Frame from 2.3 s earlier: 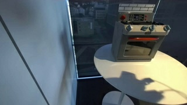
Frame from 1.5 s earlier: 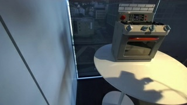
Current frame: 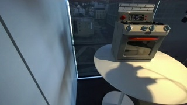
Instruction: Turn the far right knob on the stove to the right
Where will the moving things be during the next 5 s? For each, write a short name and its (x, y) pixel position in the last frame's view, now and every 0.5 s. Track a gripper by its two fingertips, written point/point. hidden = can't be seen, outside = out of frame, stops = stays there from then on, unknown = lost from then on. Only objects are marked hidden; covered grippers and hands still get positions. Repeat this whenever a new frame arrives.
gripper: (182, 21)/(186, 24) (181, 22)/(186, 24) (178, 21)/(186, 24) (174, 22)/(182, 25) (169, 24)/(179, 26) (166, 26)/(177, 26) (163, 27)/(174, 27) (163, 27)/(172, 27) (163, 27)/(170, 28) (164, 27)/(169, 28) (165, 27)/(167, 29)

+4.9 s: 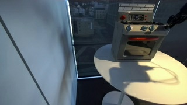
gripper: (165, 27)/(167, 29) (165, 27)/(167, 28) (166, 27)/(168, 28) (166, 27)/(168, 28) (166, 27)/(167, 28) (166, 28)/(167, 28) (166, 28)/(167, 29) (168, 23)/(173, 25) (173, 13)/(185, 18) (179, 13)/(186, 17) outside

